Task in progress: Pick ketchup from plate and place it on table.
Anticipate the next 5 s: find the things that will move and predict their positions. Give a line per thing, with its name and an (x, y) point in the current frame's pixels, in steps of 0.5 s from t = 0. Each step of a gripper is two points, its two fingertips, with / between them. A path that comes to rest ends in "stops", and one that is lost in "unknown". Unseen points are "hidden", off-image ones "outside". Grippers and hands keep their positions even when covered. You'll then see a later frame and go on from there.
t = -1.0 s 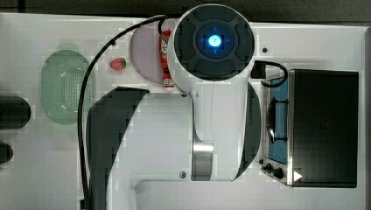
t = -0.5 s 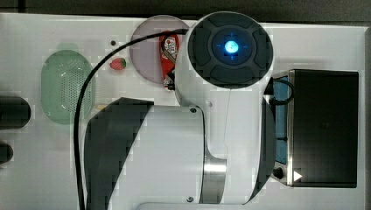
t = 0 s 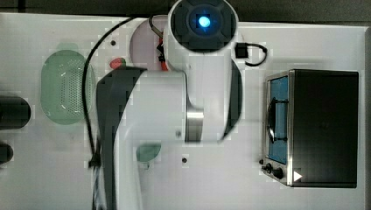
red ketchup bottle: (169, 59) (169, 59) (169, 59) (169, 59) (169, 59) hidden hidden hidden hidden (193, 74) (191, 95)
gripper: (200, 84)/(171, 61) (191, 83)/(165, 70) (188, 69)/(163, 63) (178, 55)/(154, 52) (179, 58)/(156, 55) (175, 61)/(159, 60) (175, 59)/(159, 57) (183, 49)/(164, 47) (198, 43)/(175, 36) (216, 94)/(196, 87) (206, 129)/(190, 123)

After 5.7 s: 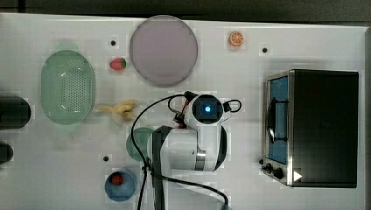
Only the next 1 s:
gripper: (207, 131)/(183, 122) (218, 113)/(191, 96) (227, 117)/(197, 84)

